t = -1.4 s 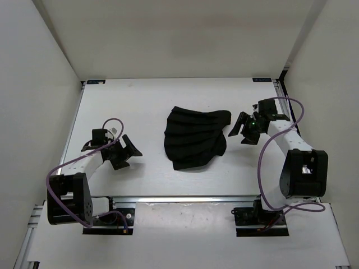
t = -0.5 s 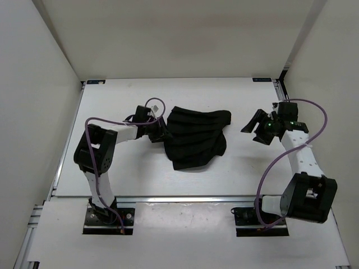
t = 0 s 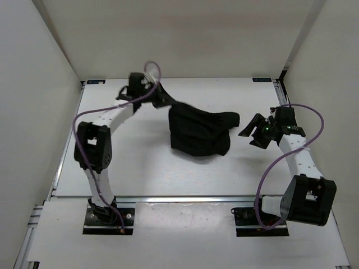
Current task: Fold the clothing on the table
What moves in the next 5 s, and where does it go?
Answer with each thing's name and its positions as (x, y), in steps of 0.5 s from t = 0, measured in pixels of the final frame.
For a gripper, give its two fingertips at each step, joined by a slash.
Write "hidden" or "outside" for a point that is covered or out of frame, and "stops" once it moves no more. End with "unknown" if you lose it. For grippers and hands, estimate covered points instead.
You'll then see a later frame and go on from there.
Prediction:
black pleated skirt: (200, 129) (173, 124) (146, 118) (148, 128) (167, 143) (167, 143) (167, 143) (162, 143) (168, 150) (171, 152) (172, 152)
robot's left gripper: (177, 103)/(177, 103) (123, 119)/(132, 108) (153, 123)/(166, 116) (189, 150)/(198, 146) (134, 131)/(147, 124) (140, 116)/(154, 110) (140, 114)/(154, 108) (138, 115)/(151, 109) (145, 110)/(158, 105) (173, 109)/(186, 110) (173, 108)/(183, 108)
robot's right gripper: (240, 134)/(250, 142) (226, 134)/(236, 141) (225, 135)/(235, 141) (233, 132)/(243, 139) (224, 130)/(234, 136) (215, 117)/(224, 121) (208, 130)/(215, 134) (204, 134)/(204, 134) (207, 139)/(207, 139) (213, 148)/(213, 148) (214, 149)/(214, 149)

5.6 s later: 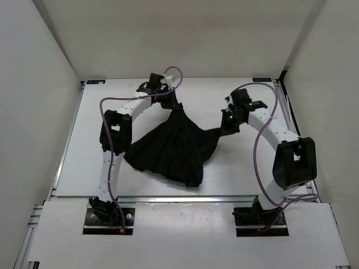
black pleated skirt: (173, 149) (186, 98) (197, 109) (187, 122) (191, 137) (194, 123) (191, 137) (194, 141) stops
robot's left gripper: (179, 108)/(179, 108) (152, 72)/(152, 72) (159, 91)/(159, 91) (142, 82)/(142, 82) (163, 97)/(163, 97) (162, 95)/(162, 95) (158, 131)/(160, 129) (148, 127)/(158, 121) (164, 132)/(170, 122) (160, 137)/(172, 132) (159, 137)/(171, 132)
robot's right gripper: (220, 135)/(220, 135) (235, 83)/(235, 83) (239, 94)/(239, 94) (244, 93)/(244, 93) (237, 104)/(237, 104) (236, 100)/(236, 100) (232, 137)/(232, 137) (240, 130)/(241, 131) (229, 138)/(229, 138) (231, 134)/(240, 142) (232, 138)/(243, 146)

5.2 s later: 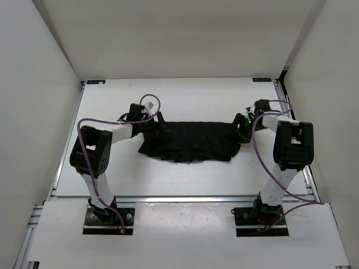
black pleated skirt: (191, 141) (197, 146) (210, 144) (212, 140) (212, 140) (211, 140) (197, 134) (189, 135) (177, 135) (169, 135) (167, 136)
robot's left gripper: (158, 138)/(170, 132) (168, 140)/(182, 138) (180, 147)/(193, 147) (161, 133)/(175, 131) (166, 146)/(175, 146) (170, 148)/(170, 148) (171, 148)/(171, 148) (167, 149)/(167, 149) (149, 127)/(149, 127) (156, 121)/(156, 121) (146, 119)/(160, 114)
robot's right gripper: (225, 136)/(233, 142) (234, 147)/(234, 147) (249, 140)/(249, 140) (247, 129)/(247, 129) (246, 129)/(246, 129) (244, 128)/(244, 128) (200, 114)/(200, 114) (179, 121)/(182, 130) (198, 108)/(198, 108) (181, 128)/(181, 128) (177, 130)/(177, 130)

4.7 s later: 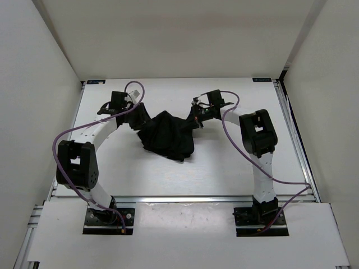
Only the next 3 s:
robot's left gripper: (149, 127)/(156, 124) (155, 116)/(166, 111) (166, 131)/(166, 131) (151, 117)/(151, 117) (137, 107)/(137, 107) (133, 140)/(134, 139) (120, 159)/(134, 149)
robot's right gripper: (180, 128)/(180, 128) (176, 131)/(176, 131) (180, 137)/(180, 137) (184, 137)/(184, 137) (187, 133)/(187, 133) (199, 122)/(202, 123) (222, 133)/(230, 144)

